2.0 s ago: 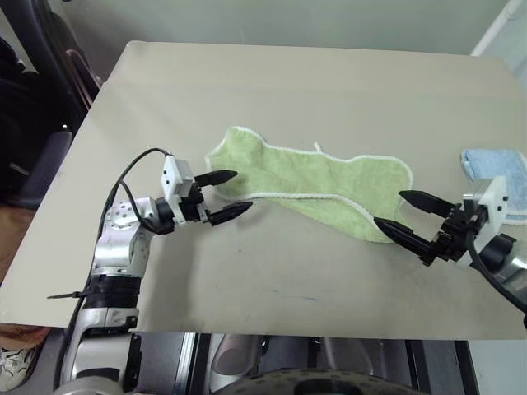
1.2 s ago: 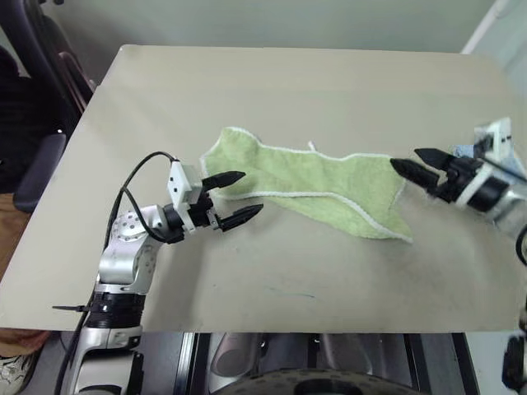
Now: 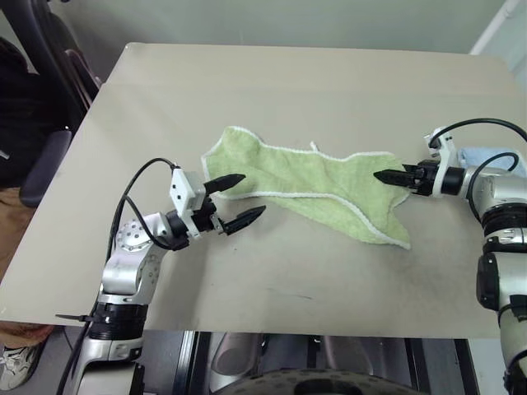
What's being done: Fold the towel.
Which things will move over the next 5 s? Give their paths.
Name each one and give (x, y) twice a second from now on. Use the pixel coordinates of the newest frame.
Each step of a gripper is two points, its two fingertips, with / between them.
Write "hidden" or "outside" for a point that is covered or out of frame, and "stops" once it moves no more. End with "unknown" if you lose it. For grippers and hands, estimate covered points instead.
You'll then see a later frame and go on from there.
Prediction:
left gripper: (246, 176)/(266, 207) (246, 179)/(267, 209) (250, 174)/(271, 206) (250, 174)/(270, 205) (250, 174)/(271, 204) (253, 167)/(274, 197) (253, 167)/(274, 197) (253, 167)/(274, 197) (254, 171)/(276, 200) (254, 171)/(276, 200) (251, 168)/(273, 196)
right gripper: (394, 167)/(373, 174) (397, 162)/(385, 165) (395, 159)/(378, 169) (393, 174)/(378, 181) (390, 174)/(376, 179) (389, 160)/(380, 159) (389, 160)/(380, 159) (389, 160)/(380, 159) (393, 175)/(385, 178) (393, 174)/(385, 176) (395, 166)/(387, 168)

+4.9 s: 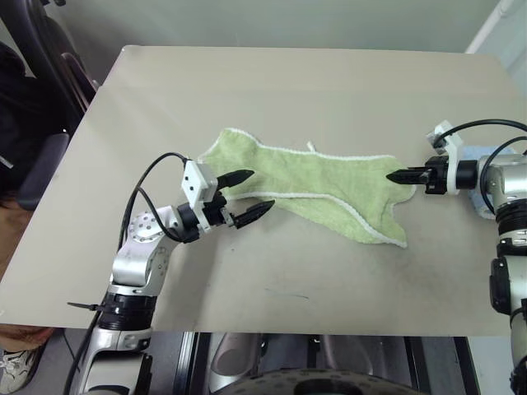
green towel: (314, 185) (328, 166) (341, 147) (356, 125) (358, 112) (361, 111) (362, 113) (362, 115) (361, 119) (359, 123) (354, 129)
left gripper: (254, 171)/(276, 200) (239, 154)/(263, 178) (224, 137)/(249, 156) (217, 120)/(244, 135) (237, 113)/(262, 126) (260, 129)/(272, 155) (261, 147)/(265, 178) (255, 165)/(254, 199) (249, 178)/(245, 212) (253, 189)/(254, 212) (253, 203)/(258, 215)
right gripper: (393, 174)/(385, 176) (402, 134)/(395, 138) (412, 93)/(405, 99) (424, 46)/(418, 55) (426, 18)/(419, 26) (430, 11)/(423, 20) (427, 15)/(421, 23) (423, 20)/(416, 28) (419, 28)/(412, 36) (416, 35)/(409, 43) (413, 42)/(406, 50)

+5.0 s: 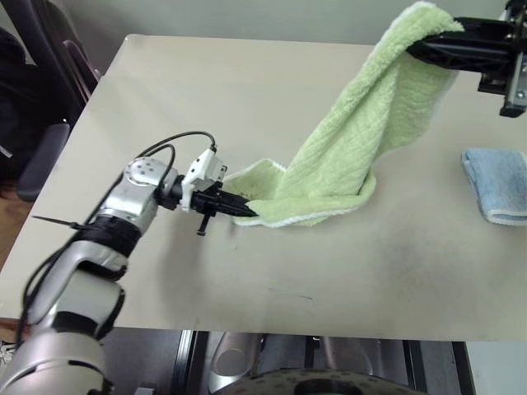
green towel: (354, 129) (353, 126) (352, 122) (352, 113) (358, 116) (360, 118) (361, 119) (363, 120) (365, 120) (365, 123) (343, 106)
left gripper: (253, 203)/(258, 215) (244, 192)/(248, 208) (234, 181)/(238, 202) (242, 175)/(247, 198) (267, 159)/(276, 181) (276, 158)/(285, 175) (272, 171)/(277, 180) (274, 174)/(279, 182) (277, 175)/(282, 184) (271, 164)/(276, 169) (208, 86)/(213, 89)
right gripper: (413, 42)/(406, 50) outside outside outside outside outside outside outside outside outside (441, 24)/(433, 31)

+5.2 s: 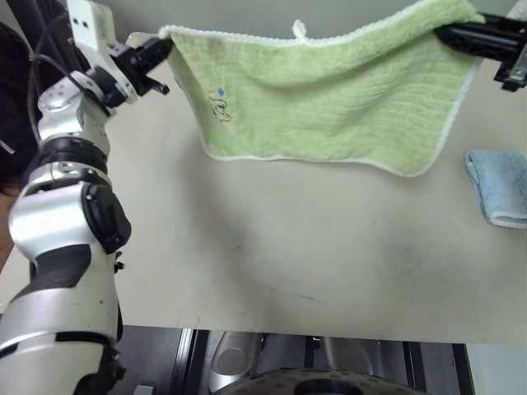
green towel: (329, 95) (302, 80) (312, 90) (309, 145) (288, 193) (288, 212) (291, 213) (299, 210) (306, 208) stops
left gripper: (169, 39)/(174, 43) (144, 7)/(150, 11) (165, 41)/(170, 45) (156, 125)/(161, 129) (142, 186)/(147, 190) (140, 191)/(145, 197) (150, 184)/(155, 190) (173, 171)/(178, 177) (193, 161)/(198, 167) (197, 157)/(205, 168) (194, 133)/(211, 158)
right gripper: (441, 24)/(433, 31) (430, 44)/(419, 51) (438, 42)/(428, 49) (436, 129)/(426, 138) (422, 196)/(414, 205) (416, 241)/(407, 248) (419, 242)/(410, 248) (421, 222)/(411, 227) (421, 206)/(410, 211) (415, 206)/(401, 216) (424, 195)/(399, 220)

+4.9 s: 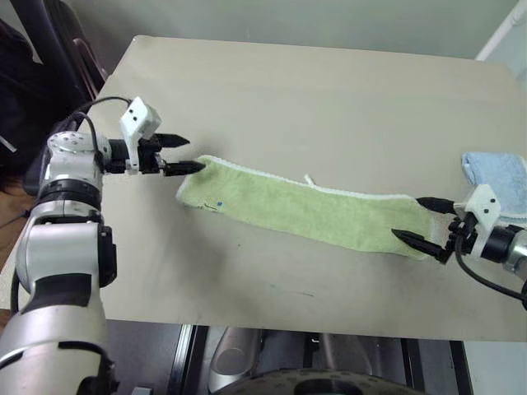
green towel: (306, 209) (306, 209) (306, 209) (306, 209) (306, 209) (306, 209) (307, 209) (310, 209) (314, 208) (291, 206) (275, 205)
left gripper: (190, 142)/(206, 165) (220, 115)/(236, 147) (281, 161)/(282, 201) (297, 195)/(297, 235) (287, 193)/(288, 232) (283, 192)/(285, 230) (281, 189)/(285, 227) (281, 185)/(285, 223) (280, 180)/(284, 218) (280, 174)/(286, 211) (282, 172)/(288, 210)
right gripper: (416, 199)/(391, 230) (438, 192)/(417, 196) (396, 239)/(394, 223) (394, 258)/(392, 241) (401, 255)/(401, 234) (403, 255)/(403, 232) (411, 251)/(411, 224) (418, 245)/(417, 224) (429, 230)/(426, 224) (368, 218)/(364, 214) (321, 221)/(316, 219)

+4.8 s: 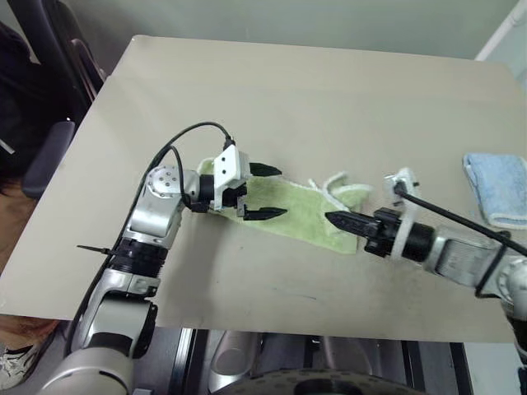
green towel: (278, 204) (271, 206) (270, 206) (269, 206) stops
left gripper: (282, 173)/(288, 211) (282, 172)/(287, 210) (286, 164)/(291, 194) (290, 156)/(294, 179) (296, 165)/(296, 174) (299, 194)/(300, 199) (298, 210)/(300, 215) (264, 172)/(269, 189) (203, 159)/(215, 174) (171, 198)/(182, 191) (180, 207)/(190, 188)
right gripper: (329, 217)/(324, 214) (309, 225)/(304, 226) (320, 208)/(314, 210) (332, 191)/(324, 194) (338, 183)/(333, 184) (323, 190)/(319, 191) (313, 197)/(310, 197) (321, 187)/(312, 195) (319, 177)/(303, 198) (308, 177)/(291, 202) (307, 178)/(288, 202)

